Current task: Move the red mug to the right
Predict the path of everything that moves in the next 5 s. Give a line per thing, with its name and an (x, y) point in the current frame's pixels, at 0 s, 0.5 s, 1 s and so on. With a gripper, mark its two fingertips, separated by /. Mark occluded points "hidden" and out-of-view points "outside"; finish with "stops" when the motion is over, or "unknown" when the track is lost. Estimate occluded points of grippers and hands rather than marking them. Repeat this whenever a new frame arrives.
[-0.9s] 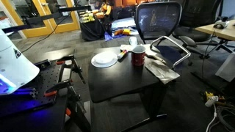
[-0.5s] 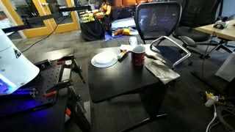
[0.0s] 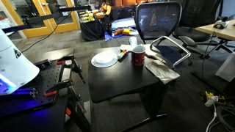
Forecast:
gripper: outside outside outside (119, 16)/(118, 11) (120, 17)/(119, 12) (122, 25)/(123, 18) (132, 38)/(135, 31) (133, 47)/(137, 39) (131, 52)/(135, 45) (129, 56)/(135, 48) (130, 57)/(136, 50)

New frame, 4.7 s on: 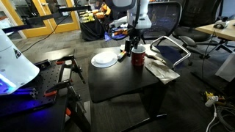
red mug: (138, 55) (138, 55) (138, 55) (138, 55) (137, 56) (135, 58) (130, 63) (127, 68) stops
gripper: (129, 56)/(135, 49) (130, 57)/(136, 51) (131, 60)/(136, 55) (133, 59)/(134, 58) (133, 59)/(134, 58) (131, 60)/(132, 59) (123, 66)/(124, 65) (119, 70)/(120, 70) (116, 72)/(120, 71) (112, 70)/(124, 65) (108, 59)/(122, 52)

